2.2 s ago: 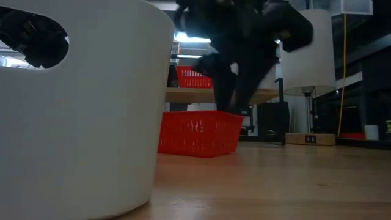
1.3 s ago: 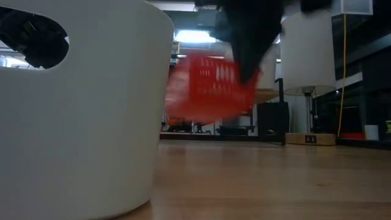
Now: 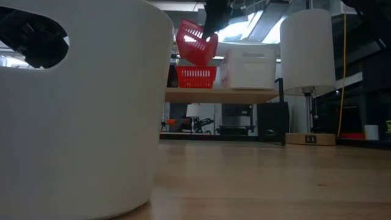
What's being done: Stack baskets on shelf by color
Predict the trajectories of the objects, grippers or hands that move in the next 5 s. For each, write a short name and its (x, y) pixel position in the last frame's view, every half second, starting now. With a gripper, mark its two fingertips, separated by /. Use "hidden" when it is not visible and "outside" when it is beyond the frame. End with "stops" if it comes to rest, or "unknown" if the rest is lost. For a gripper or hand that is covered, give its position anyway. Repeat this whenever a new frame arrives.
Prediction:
red plastic basket: (197, 43) (200, 50) (201, 53) (200, 65) (200, 75) stops
white bin with handle cutouts: (70, 108) (70, 108) (70, 108) (70, 108) (70, 108) (70, 108) (72, 105) (141, 111) (254, 122) stops
red plastic basket: hidden hidden hidden hidden hidden hidden hidden hidden (10, 127) (10, 127) (60, 129)
left gripper: (86, 79)/(104, 68) (86, 79)/(104, 68) (86, 79)/(104, 68) (86, 79)/(104, 68) (86, 80)/(105, 69) (96, 78)/(115, 70) (123, 84)/(134, 81) (121, 73)/(127, 70) (93, 46)/(100, 42) (15, 100)/(17, 97) (62, 112)/(65, 110)
right gripper: (202, 38)/(204, 40) (205, 46)/(208, 48) (205, 51)/(208, 53) (203, 35)/(215, 40) (207, 17)/(225, 23) outside outside outside outside outside outside

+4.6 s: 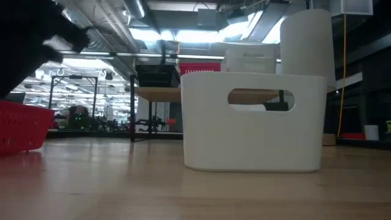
white bin with handle cutouts: (254, 122) (254, 122) (254, 122) (254, 122) (254, 122) (256, 121) (256, 97) (250, 37) (246, 7) (249, 21) (251, 35)
red plastic basket: (10, 127) (73, 129) (111, 130) stops
left gripper: (0, 111)/(0, 108) (78, 113)/(82, 111) (109, 114)/(115, 113) (70, 115)/(75, 114) (59, 115)/(64, 114) (63, 116)/(68, 115) (64, 116)/(69, 115) (67, 116)/(72, 115) (71, 116)/(76, 115) (75, 117)/(79, 116) (78, 117)/(83, 116)
right gripper: outside outside outside (249, 42)/(253, 45) (272, 73)/(285, 70) (302, 89)/(322, 85) (310, 112)/(320, 119) outside outside outside (272, 42)/(275, 44)

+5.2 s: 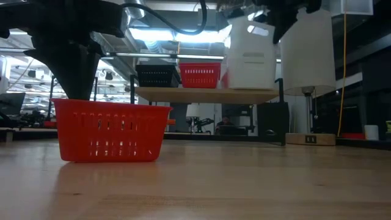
white bin with handle cutouts: (252, 41) (251, 43) (252, 56) (252, 63) stops
red plastic basket: (111, 130) (111, 130) (111, 130) (111, 130) (111, 130) (120, 130) (158, 84) (201, 25) (195, 35) (194, 44) (197, 52)
left gripper: (80, 117)/(85, 116) (80, 117)/(85, 116) (80, 117)/(85, 116) (95, 93)/(103, 91) (101, 96)/(110, 93) (99, 128)/(105, 124) (132, 84)/(137, 80) (177, 9)/(182, 6) (179, 29)/(182, 26) (181, 44)/(184, 43) (186, 55)/(189, 53)
right gripper: (272, 42)/(275, 44) (271, 41)/(274, 44) (268, 32)/(271, 34) outside outside outside outside outside outside (318, 52)/(338, 61) (315, 49)/(336, 59)

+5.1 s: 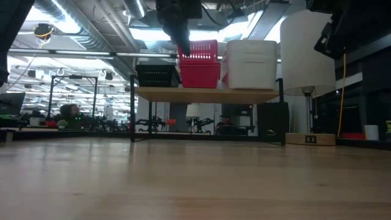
red plastic basket: (198, 54) (199, 58) (199, 60) (199, 71) stops
left gripper: (186, 57)/(189, 55) (189, 62)/(192, 61) (189, 62)/(192, 61) (183, 41)/(188, 40) (141, 17)/(149, 14) (96, 43)/(113, 35) (88, 65)/(108, 53) (79, 86)/(102, 71) (78, 90)/(101, 75) stops
right gripper: (315, 49)/(335, 59) (315, 49)/(335, 59) (316, 50)/(336, 59) (317, 50)/(336, 59) (318, 45)/(336, 54) (321, 34)/(340, 41) (316, 32)/(338, 38) (310, 29)/(336, 36) (274, 8)/(301, 22) (222, 25)/(249, 16) (194, 47)/(215, 38)

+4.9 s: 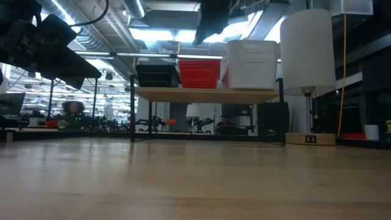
right gripper: (193, 45)/(217, 34) (196, 56)/(210, 51) (199, 67)/(202, 68) (200, 68)/(203, 68) (218, 46)/(221, 48) (229, 54)/(233, 56) (235, 59)/(238, 60) (234, 58)/(238, 59) (219, 39)/(223, 40) (265, 50)/(273, 61) (310, 61)/(324, 82)

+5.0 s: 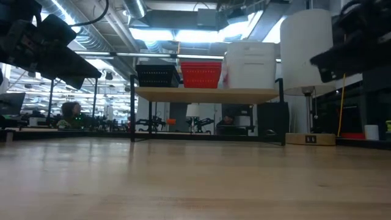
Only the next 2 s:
right gripper: (310, 61)/(324, 82) (324, 42)/(330, 75) stops

